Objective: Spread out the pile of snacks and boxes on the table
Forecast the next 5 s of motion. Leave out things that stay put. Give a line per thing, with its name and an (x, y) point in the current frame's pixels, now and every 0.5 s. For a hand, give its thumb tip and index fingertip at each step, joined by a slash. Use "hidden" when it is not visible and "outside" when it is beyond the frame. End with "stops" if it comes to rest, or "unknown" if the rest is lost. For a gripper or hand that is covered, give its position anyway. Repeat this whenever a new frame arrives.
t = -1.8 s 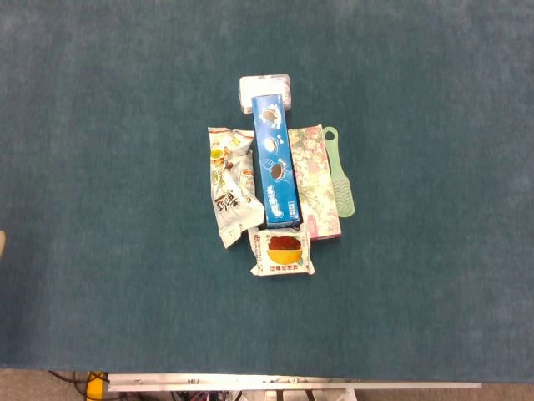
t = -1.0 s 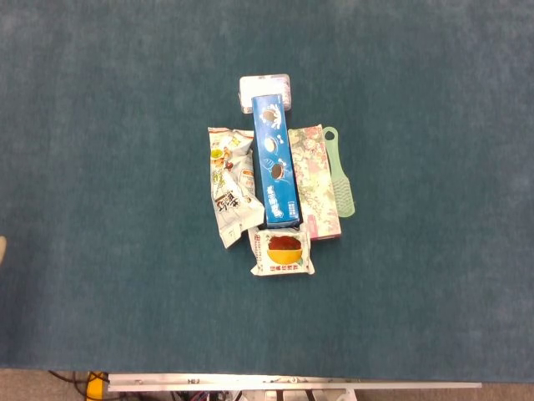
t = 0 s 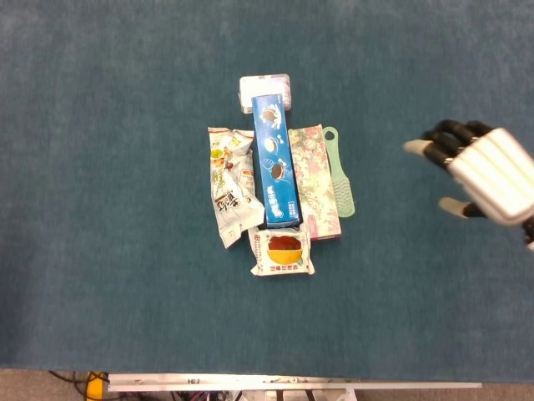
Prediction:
blue Oreo box: (275, 161) (275, 161) (275, 161) (275, 161) (275, 161) (275, 161) (275, 161) (276, 161) (274, 159) (263, 158) (252, 154)
long white snack bag: (234, 184) (234, 184) (234, 184) (234, 184) (234, 184) (234, 184) (234, 184) (235, 184) (233, 182) (228, 181) (220, 181)
left robot hand: outside outside (35, 226)/(40, 177) (87, 203)/(106, 150) (163, 189)/(203, 140) (218, 194)/(270, 156) (249, 197)/(307, 170) (254, 195)/(313, 175) (251, 192)/(303, 177) (241, 188)/(287, 174) (232, 182)/(278, 165)
right robot hand: (441, 202)/(406, 146) (413, 193)/(365, 138) (422, 180)/(373, 121) (456, 179)/(412, 111) (494, 184)/(463, 107) (514, 184)/(490, 104) (527, 183)/(509, 99) (532, 183)/(522, 98) stops

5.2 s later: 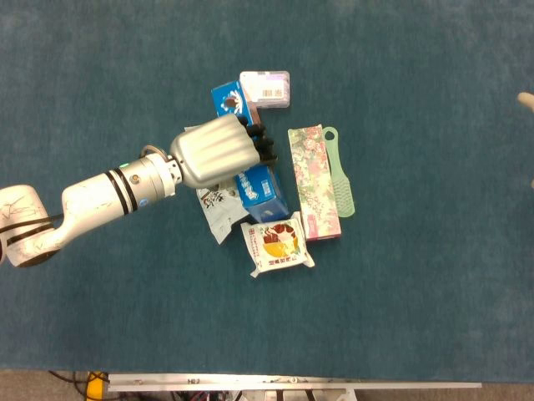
blue Oreo box: (249, 151) (229, 119) (180, 89) (126, 105) (118, 145) (132, 166) (131, 171) stops
left robot hand: (229, 178)/(275, 160) (210, 153)/(254, 127) (169, 129)/(206, 94) (122, 145)/(157, 109) (114, 180)/(150, 155) (127, 196)/(163, 176) (123, 189)/(172, 148) (104, 169)/(148, 113) (77, 160)/(110, 95) (53, 172)/(83, 105) (44, 179)/(71, 110)
right robot hand: (532, 183)/(520, 97) (531, 183)/(519, 97) (526, 185)/(510, 100) (513, 191)/(493, 107) (504, 195)/(481, 111) (510, 196)/(488, 112) (508, 196)/(484, 114) (473, 205)/(434, 134) (404, 222)/(339, 169) (358, 220)/(290, 175) (338, 218)/(269, 175)

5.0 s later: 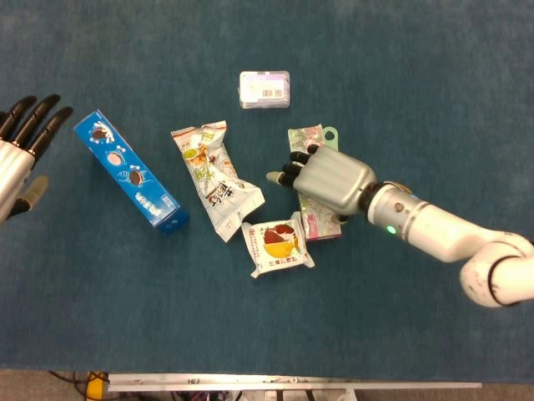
pink floral box: (315, 183) (321, 182) (345, 181) (364, 183) (364, 180) (365, 179) (377, 178) (404, 176) (409, 174) stops
green plastic brush: (339, 173) (347, 174) (373, 186) (393, 200) (393, 200) (394, 200) (396, 203) (401, 209) stops
left robot hand: (44, 179)/(71, 110) (41, 179)/(66, 111) (44, 179)/(70, 112) (46, 182)/(74, 115) (43, 185)/(70, 118) (41, 187)/(67, 119) (40, 187)/(66, 119) (43, 187)/(69, 120) (38, 190)/(64, 122) (19, 198)/(40, 127) (8, 204)/(26, 132)
right robot hand: (338, 218)/(269, 175) (340, 210)/(275, 167) (379, 206)/(318, 159) (395, 214)/(338, 161) (354, 230)/(303, 176) (333, 239)/(284, 187) (347, 242)/(299, 192) (373, 238)/(328, 185) (353, 201)/(317, 139) (315, 163)/(287, 99) (296, 139)/(272, 74)

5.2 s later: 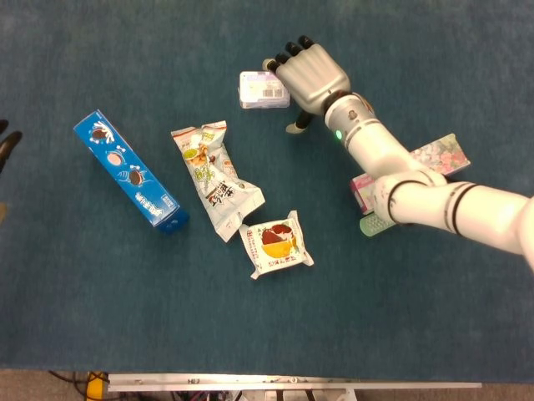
small lilac floss pick case: (264, 89) (264, 91) (261, 96) (261, 99) (264, 102) (290, 108) (378, 128) (383, 117) (373, 108) (369, 104) (369, 104)
left robot hand: (3, 206)/(20, 134) (5, 209)/(23, 136) (1, 211)/(19, 138) (0, 213)/(17, 140) (3, 214)/(20, 142) (15, 214)/(37, 143) (46, 213)/(73, 146) (58, 212)/(87, 146) (113, 244)/(156, 190) (182, 282)/(239, 244) (236, 297)/(300, 272)
right robot hand: (288, 129)/(265, 64) (291, 125)/(271, 63) (289, 128)/(261, 71) (287, 121)/(259, 73) (287, 119)/(261, 77) (313, 123)/(286, 82) (394, 147)/(367, 102) (424, 146)/(390, 86) (452, 120)/(425, 45) (478, 101)/(460, 19) (491, 101)/(477, 21)

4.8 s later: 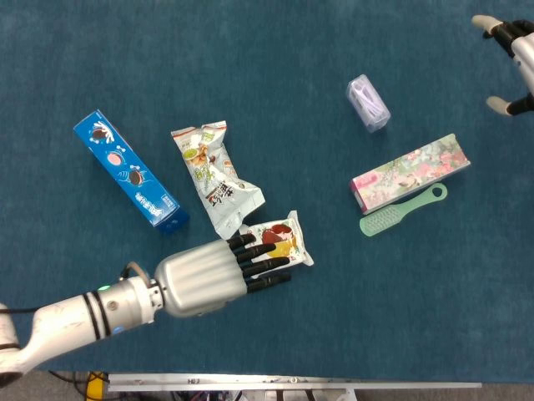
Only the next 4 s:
blue Oreo box: (131, 171) (131, 171) (131, 171) (127, 169) (112, 159) stops
long white snack bag: (216, 179) (216, 179) (216, 178) (212, 175) (195, 163) (193, 156) stops
square white pastry packet: (276, 245) (276, 245) (273, 244) (251, 240) (195, 232) stops
left robot hand: (224, 302)/(290, 277) (255, 289)/(315, 266) (262, 278)/(317, 261) (240, 267)/(289, 250) (187, 259)/(232, 236) (181, 248)/(227, 216) (134, 202)/(171, 154) (82, 165)/(104, 103) outside
right robot hand: (489, 101)/(474, 19) (495, 102)/(481, 23) (501, 103)/(491, 22) (505, 105)/(495, 24) (505, 108)/(495, 26) (508, 115)/(498, 32) (517, 118)/(509, 34) outside outside

